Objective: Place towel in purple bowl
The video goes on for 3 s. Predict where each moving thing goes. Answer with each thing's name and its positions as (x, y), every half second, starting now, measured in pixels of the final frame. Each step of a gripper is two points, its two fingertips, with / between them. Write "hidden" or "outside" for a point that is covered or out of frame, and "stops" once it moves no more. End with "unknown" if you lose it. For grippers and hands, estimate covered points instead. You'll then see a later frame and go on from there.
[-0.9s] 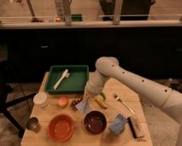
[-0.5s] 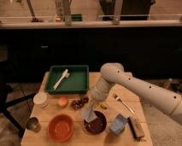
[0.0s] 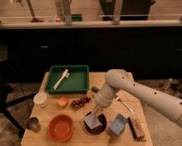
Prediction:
blue-gray towel: (93, 121) (93, 125) (93, 126) (93, 126) (93, 126) (93, 126) (96, 125)
robot's right gripper: (93, 115)/(92, 115) (94, 119)/(93, 118) (95, 120)/(93, 119) (95, 120)/(93, 119) (95, 121)/(93, 119) (100, 124)/(87, 117) (104, 124)/(84, 115)

